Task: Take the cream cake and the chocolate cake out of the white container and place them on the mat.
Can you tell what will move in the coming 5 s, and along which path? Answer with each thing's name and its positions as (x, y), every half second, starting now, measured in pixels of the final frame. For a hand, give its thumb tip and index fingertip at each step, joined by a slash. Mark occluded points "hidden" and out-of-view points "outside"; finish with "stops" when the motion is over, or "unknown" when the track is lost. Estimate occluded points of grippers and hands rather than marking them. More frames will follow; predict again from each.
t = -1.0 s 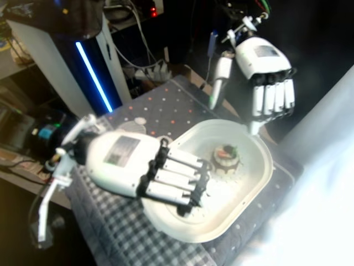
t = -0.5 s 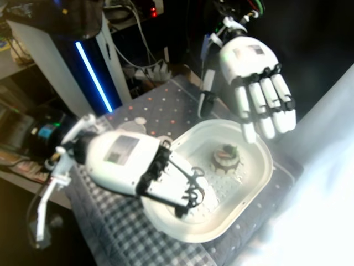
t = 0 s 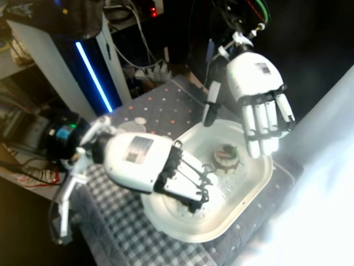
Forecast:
cream cake with fruit topping: (226, 159) (226, 159) (226, 159) (226, 159) (224, 156) (223, 154) (215, 135) (192, 115) (178, 108) (170, 110) (161, 112)
brown chocolate cake: hidden hidden hidden hidden hidden hidden (176, 180) (149, 158) (137, 148) (134, 145) (132, 142)
left robot hand: (177, 169)/(217, 182) (180, 175)/(218, 187) (185, 180)/(222, 190) (187, 183)/(218, 190) (189, 187)/(209, 190) (188, 185)/(206, 186) (165, 173)/(187, 170) (138, 152)/(155, 149) (124, 142)/(141, 140) (119, 138)/(141, 138) (114, 134)/(141, 136)
right robot hand: (207, 125)/(254, 157) (203, 134)/(246, 169) (209, 144)/(246, 178) (210, 147)/(242, 181) (216, 149)/(236, 170) (217, 148)/(235, 167) (209, 125)/(226, 141) (188, 106)/(199, 123) (173, 99)/(185, 118) (162, 98)/(179, 121) (151, 98)/(173, 125)

